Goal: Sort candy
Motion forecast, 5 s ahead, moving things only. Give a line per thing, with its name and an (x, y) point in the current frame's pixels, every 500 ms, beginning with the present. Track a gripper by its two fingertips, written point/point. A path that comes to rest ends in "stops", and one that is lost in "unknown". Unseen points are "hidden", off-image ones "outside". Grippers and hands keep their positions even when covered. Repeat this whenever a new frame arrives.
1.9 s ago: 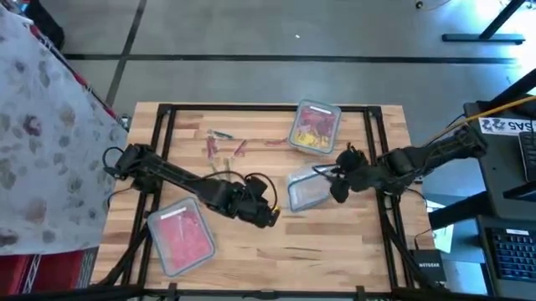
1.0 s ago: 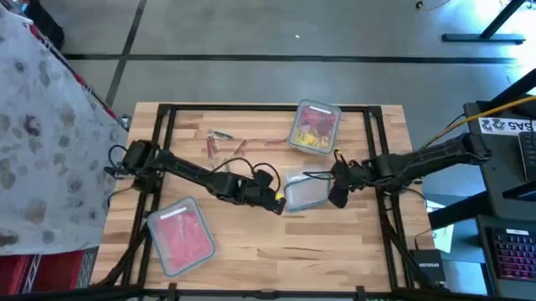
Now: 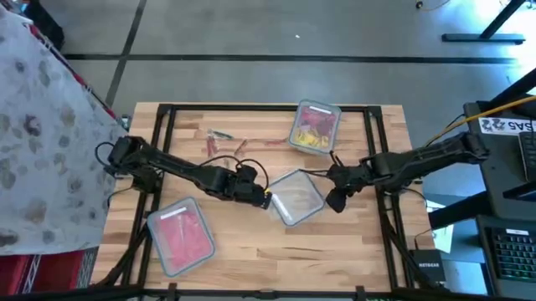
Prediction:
clear plastic container: (294, 198) (294, 198) (295, 198) (291, 198) (287, 199) (276, 200) (264, 201) (262, 201) (262, 201) (262, 198) (261, 196)
clear lid with grey rim: (296, 197) (296, 197) (296, 197) (292, 198) (287, 199) (276, 200) (264, 201) (261, 202) (262, 202) (262, 199) (261, 197)
left gripper: (268, 205)/(271, 199) (268, 208)/(271, 202) (269, 210)/(272, 205) (267, 210)/(271, 205) (265, 210)/(268, 205) (262, 210)/(266, 205) (258, 209)/(263, 205) (253, 216)/(258, 212) (248, 223)/(253, 219) (247, 219)/(252, 216) (251, 217)/(256, 213)
right gripper: (326, 199)/(327, 191) (313, 196)/(314, 189) (300, 193)/(301, 187) (298, 192)/(299, 186) (298, 191)/(299, 185) (294, 191)/(295, 186) (288, 191)/(289, 188) (289, 202)/(289, 199) (289, 233)/(290, 230) (284, 211)/(285, 205) (284, 214)/(285, 206)

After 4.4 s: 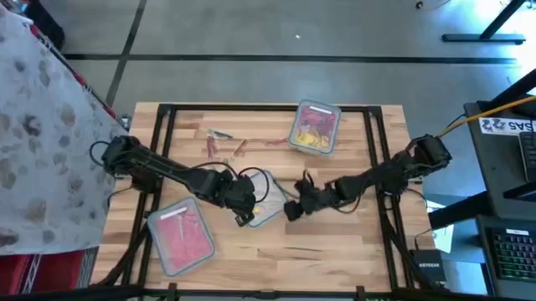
left gripper: (246, 220)/(251, 217) (250, 217)/(255, 214) (255, 215)/(260, 211) (259, 212)/(264, 208) (262, 207)/(267, 203) (264, 208)/(269, 204) stops
right gripper: (284, 211)/(285, 205) (284, 214)/(285, 206) (284, 217)/(286, 207) (285, 220)/(286, 208) (282, 217)/(285, 206) (277, 219)/(280, 209) (278, 230)/(277, 220) (282, 230)/(283, 219) (282, 224)/(287, 212) (279, 222)/(284, 211) (279, 217)/(285, 206)

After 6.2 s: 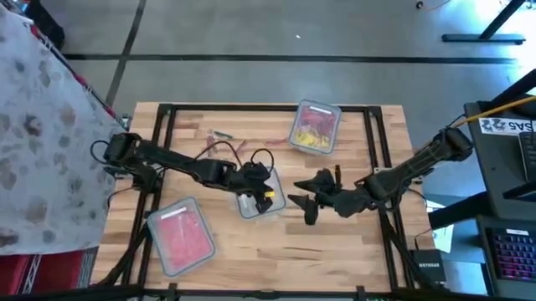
clear plastic container: (260, 196) (260, 196) (261, 196) (263, 197) (265, 197) stops
clear lid with grey rim: (260, 193) (260, 193) (260, 193) (263, 195) (265, 197) (265, 197) (268, 196) (270, 196) (268, 194) (271, 189) (268, 193)
left gripper: (264, 207)/(269, 202) (257, 209)/(262, 205) (249, 212)/(254, 208) (249, 212)/(254, 208) (251, 212)/(256, 208) (252, 215)/(257, 211) (256, 214)/(261, 210) (264, 208)/(269, 204) (273, 205)/(278, 201) stops
right gripper: (287, 196)/(293, 184) (286, 199)/(289, 188) (284, 202)/(284, 192) (283, 215)/(284, 202) (284, 227)/(287, 210) (290, 227)/(292, 212) (293, 224)/(296, 211) (291, 217)/(294, 206) (287, 215)/(289, 204) (286, 223)/(285, 213) (287, 238)/(284, 229)

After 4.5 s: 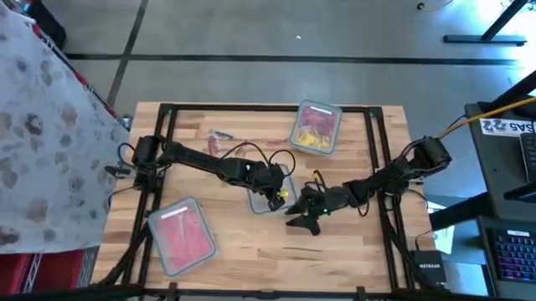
clear plastic container: (271, 193) (269, 196) (265, 197) (265, 197) (264, 197) (263, 196) (259, 198) (259, 202) (260, 198) (257, 187) (254, 186)
clear lid with grey rim: (271, 189) (268, 193) (264, 195) (264, 195) (264, 196) (263, 194) (257, 196) (259, 197) (261, 189) (258, 176) (255, 176)
left gripper: (277, 206)/(282, 201) (274, 207)/(279, 203) (261, 213)/(266, 208) (242, 220)/(246, 214) (235, 222)/(240, 215) (235, 222)/(240, 214) (235, 219)/(239, 211) (232, 219)/(235, 207) (232, 223)/(239, 205) (238, 224)/(248, 203) (240, 217)/(243, 196)
right gripper: (286, 223)/(285, 213) (287, 238)/(284, 229) (285, 237)/(281, 225) (281, 227)/(277, 212) (281, 227)/(272, 214) (276, 222)/(269, 214) (271, 220)/(268, 217) (270, 214)/(266, 210) (267, 197)/(264, 193) (260, 181)/(258, 177) (253, 180)/(251, 176)

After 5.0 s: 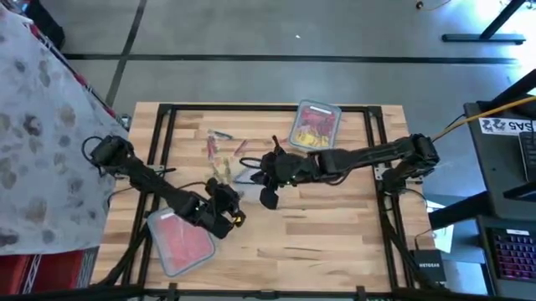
clear plastic container: (254, 186) (268, 208) (281, 208) (269, 247) stops
clear lid with grey rim: (255, 176) (264, 192) (266, 178) (273, 186) (323, 199) (325, 205) stops
left gripper: (240, 217)/(243, 196) (234, 226)/(241, 208) (240, 219)/(255, 201) (240, 217)/(255, 199) (240, 218)/(254, 201) (240, 218)/(254, 201) (219, 191)/(230, 177) (213, 180)/(221, 167) (217, 181)/(226, 169) (217, 180)/(225, 168) (217, 174)/(228, 166)
right gripper: (253, 180)/(251, 176) (262, 191)/(260, 187) (260, 186)/(258, 181) (271, 180)/(268, 176) (316, 184)/(314, 179) (322, 188)/(321, 181) (306, 174)/(309, 164) (279, 172)/(283, 157) (267, 176)/(269, 159) (260, 171)/(262, 155) (265, 173)/(266, 156)

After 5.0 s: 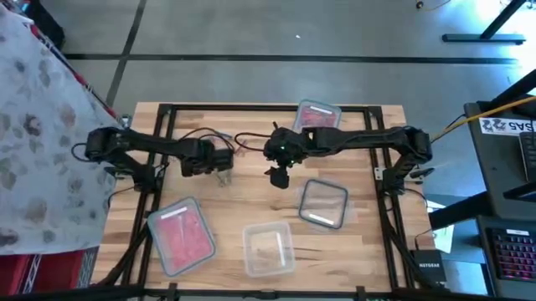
green wrapped candy: (217, 173) hidden hidden hidden (264, 222) (266, 238) stops
green wrapped candy: (227, 170) hidden hidden hidden (227, 170) (227, 170) hidden hidden hidden hidden (270, 230)
left gripper: (217, 174)/(228, 166) (219, 174)/(227, 168) (220, 173)/(226, 170) (240, 186)/(244, 184) (258, 227)/(262, 224) (258, 241)/(266, 235) (252, 215)/(262, 206) (240, 184)/(250, 177) (231, 177)/(238, 172) (233, 185)/(237, 183) (257, 225)/(261, 222)
right gripper: (265, 173)/(266, 156) (272, 170)/(273, 154) (280, 167)/(280, 151) (289, 160)/(289, 145) (290, 168)/(291, 152) (288, 179)/(290, 164) (290, 174)/(291, 159) (291, 160)/(291, 146) (290, 155)/(290, 141) (290, 153)/(290, 139) (295, 142)/(297, 130)

